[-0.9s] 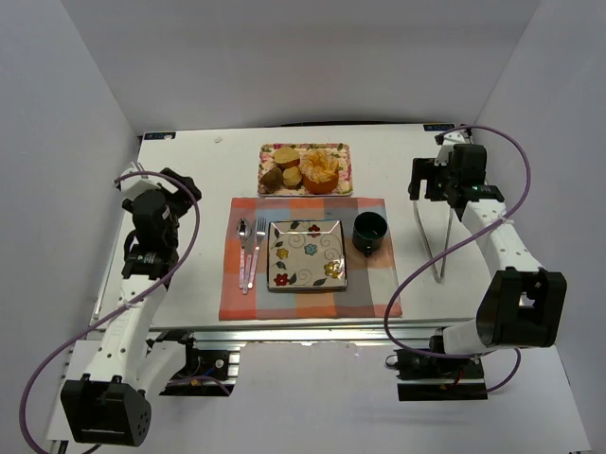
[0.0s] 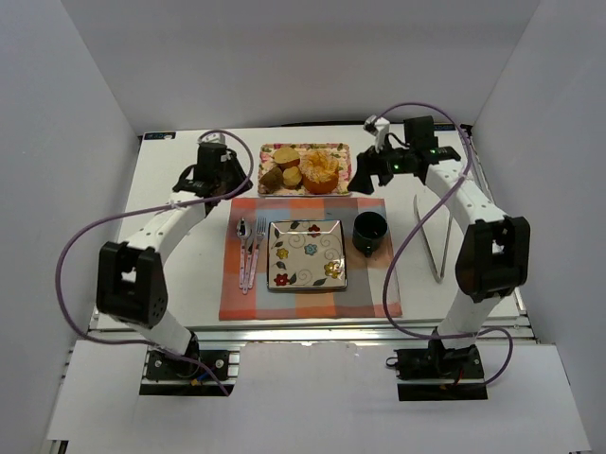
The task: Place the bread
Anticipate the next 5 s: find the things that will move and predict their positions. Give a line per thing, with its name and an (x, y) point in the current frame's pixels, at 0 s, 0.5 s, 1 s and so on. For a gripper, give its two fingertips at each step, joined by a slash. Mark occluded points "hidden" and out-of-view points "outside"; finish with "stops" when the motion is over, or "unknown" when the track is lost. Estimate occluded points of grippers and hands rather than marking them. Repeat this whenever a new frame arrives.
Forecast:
metal tongs: (435, 236) (435, 236) (435, 236) (435, 236) (436, 235) (435, 221) (412, 198) (363, 191) (322, 192) (301, 193) (299, 192)
robot's left gripper: (241, 187)/(250, 182) (228, 193)/(251, 182) (204, 198)/(231, 185) (203, 208)/(230, 194) (202, 211)/(228, 196) (200, 210)/(226, 194) (200, 211)/(225, 195) (200, 211)/(224, 194) (198, 213)/(222, 196) (194, 217)/(218, 199) (194, 218)/(218, 200)
robot's right gripper: (347, 187)/(362, 173) (384, 179)/(409, 171) (429, 237)/(458, 236) (423, 252)/(450, 251) (426, 244)/(448, 243) (434, 244)/(437, 244) (410, 197)/(421, 192) (361, 203)/(369, 193) (312, 211)/(317, 196) (303, 199)/(308, 183) (297, 198)/(301, 182)

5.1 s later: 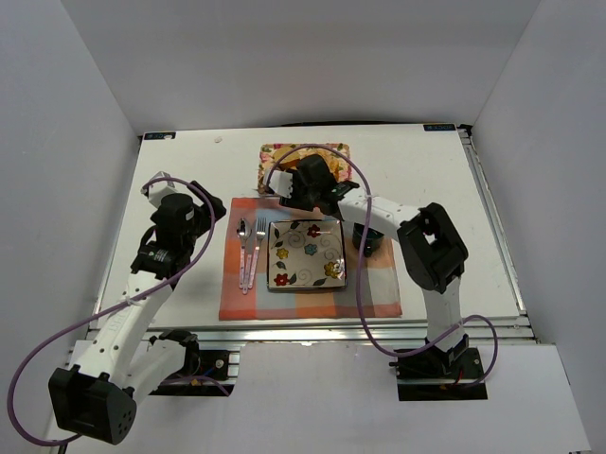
metal tongs: (299, 191) (299, 190) (303, 190) (336, 254) (346, 245) (356, 247) (359, 246) (331, 213) (339, 188) (398, 165) (444, 214)
dark brown bread: (272, 179) (273, 178) (275, 178) (309, 253) (320, 240) (326, 242) stops
robot's right gripper: (298, 198)/(302, 182) (299, 192)/(301, 183) (311, 194)/(314, 185) (349, 262)/(351, 252) (359, 252)/(362, 243) (366, 260)/(370, 243) (360, 265)/(363, 247) (326, 223)/(330, 209) (322, 200)/(325, 188) (414, 172)/(418, 169) (437, 219)/(446, 220)

